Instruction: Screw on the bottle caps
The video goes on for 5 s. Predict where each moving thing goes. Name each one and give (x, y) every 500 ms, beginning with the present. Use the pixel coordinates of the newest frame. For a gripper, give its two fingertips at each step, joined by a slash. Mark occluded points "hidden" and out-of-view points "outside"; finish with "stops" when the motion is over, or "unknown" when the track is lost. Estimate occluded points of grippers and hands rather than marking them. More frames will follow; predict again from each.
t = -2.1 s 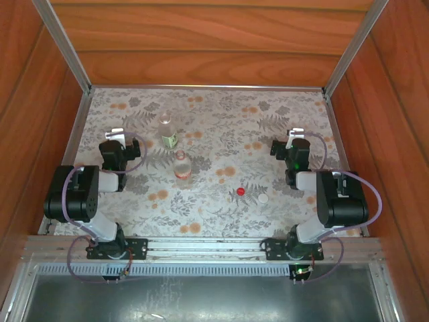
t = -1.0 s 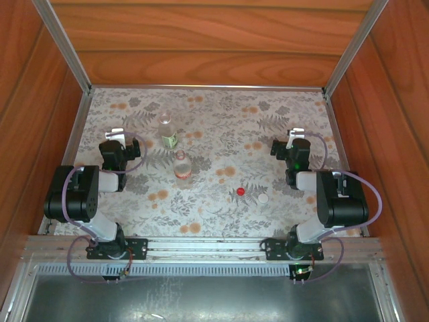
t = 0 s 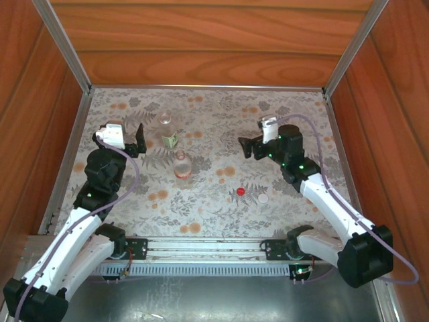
clear bottle with red label: (182, 169) (182, 169) (182, 169) (188, 165) (195, 160) (202, 157) (209, 155) (213, 155) stops
robot's left gripper: (111, 122)/(141, 125) (118, 130)/(147, 134) (118, 130)/(147, 134) (119, 130)/(147, 134) (126, 131)/(153, 137) (163, 138)/(183, 154) (173, 145)/(190, 164) (178, 149)/(193, 169) stops
robot's right gripper: (239, 139)/(261, 131) (186, 159)/(199, 139) (172, 156)/(181, 141) (170, 157)/(174, 151) (173, 152)/(177, 147) (200, 136)/(204, 132) (197, 141)/(208, 131) (209, 143)/(228, 127) (237, 175)/(257, 170) (235, 188)/(247, 186) (234, 192)/(244, 190)

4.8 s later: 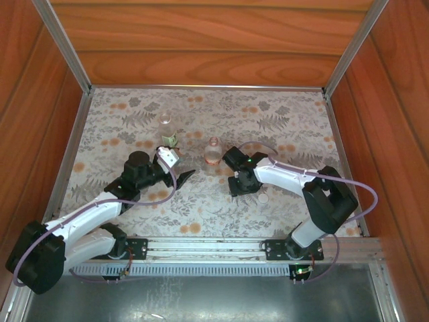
robot's left gripper: (180, 150)/(194, 171) (180, 151)/(194, 172) (181, 150)/(196, 170) (197, 146)/(210, 166) (206, 142)/(219, 161) (212, 143)/(221, 160) (215, 147)/(221, 158) stops
robot's right gripper: (234, 192)/(245, 190) (235, 192)/(245, 190) (237, 191)/(248, 190) (239, 189)/(250, 188) (239, 187)/(252, 187) (240, 188)/(253, 187) (240, 187)/(254, 187) (238, 191)/(253, 191) (237, 191)/(247, 190) stops

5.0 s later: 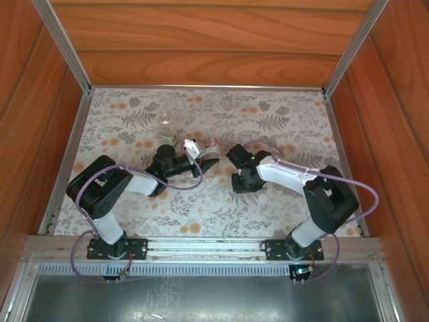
clear bottle with red label: (212, 153) (216, 154) (217, 153) (221, 154) stops
robot's left gripper: (214, 149)/(219, 160) (218, 149)/(223, 160) (220, 147)/(225, 159) (224, 147)/(229, 158) stops
robot's right gripper: (239, 190)/(246, 189) (237, 169)/(245, 168) (237, 147)/(246, 145) (225, 139)/(234, 136) (225, 142)/(233, 139) (225, 142)/(233, 139) (224, 142)/(232, 139) (221, 144)/(235, 138) (226, 137)/(239, 133) (230, 139)/(239, 137) (230, 137)/(238, 135)

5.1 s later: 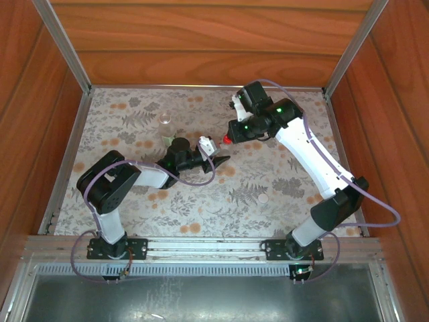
robot's right gripper: (229, 136)/(238, 135) (226, 136)/(235, 135) (226, 131)/(233, 131) (225, 132)/(230, 132) (227, 134)/(230, 134) (228, 131)/(235, 132) (224, 128)/(229, 129) (227, 133)/(230, 133) (227, 130)/(233, 131) (225, 129)/(228, 130) (228, 137)/(231, 138)

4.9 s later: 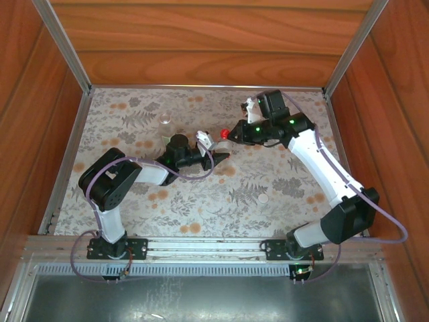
clear bottle with red label: (222, 149) (222, 149) (222, 149) (222, 149) (222, 149) (222, 149) (222, 149) (221, 150) (212, 151) (205, 156) (203, 160)
red bottle cap: (225, 133) (225, 134) (225, 134) (225, 134) (225, 134) (225, 134) (225, 134) (225, 136) (220, 138) (217, 145) (218, 151)
robot's left gripper: (224, 145)/(229, 155) (224, 145)/(229, 155) (224, 145)/(229, 155) (224, 145)/(229, 155) (224, 145)/(229, 155) (224, 144)/(229, 154) (224, 144)/(229, 154) (224, 145)/(229, 154) (217, 146)/(222, 156) (212, 152)/(215, 164) (213, 157)/(216, 169)
robot's right gripper: (228, 137)/(231, 138) (224, 127)/(229, 128) (228, 135)/(230, 135) (228, 131)/(232, 132) (225, 130)/(228, 131) (229, 139)/(231, 139) (224, 128)/(227, 129) (228, 133)/(230, 134) (226, 135)/(239, 125) (223, 153)/(228, 135) (219, 155)/(223, 141)

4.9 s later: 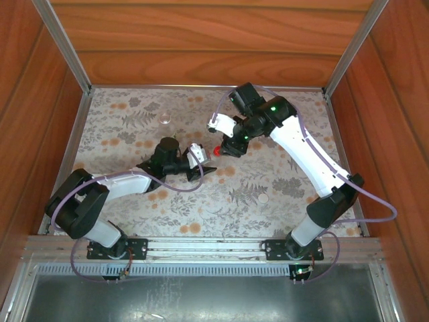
clear bottle with red label: (203, 160) (203, 160) (203, 160) (203, 160) (202, 159) (202, 161) (202, 162) (202, 162) (202, 162) (199, 156) (198, 151)
red bottle cap: (218, 151) (218, 152) (220, 151) (219, 149) (217, 148) (218, 151) (218, 154) (218, 154) (217, 154) (216, 147) (214, 141)
robot's left gripper: (213, 157)/(216, 169) (213, 157)/(216, 169) (212, 157)/(215, 169) (206, 149)/(211, 161) (200, 144)/(206, 155) (207, 151)/(212, 163) (212, 157)/(215, 170) (211, 159)/(214, 171) (211, 159)/(214, 171) (203, 146)/(208, 157) (198, 137)/(204, 148)
robot's right gripper: (220, 154)/(224, 140) (218, 157)/(221, 146) (217, 156)/(219, 150) (216, 153)/(221, 149) (211, 148)/(220, 150) (219, 152)/(229, 139) (222, 163)/(223, 147) (220, 164)/(221, 151) (219, 162)/(220, 154) (215, 153)/(218, 147) (212, 142)/(219, 142)

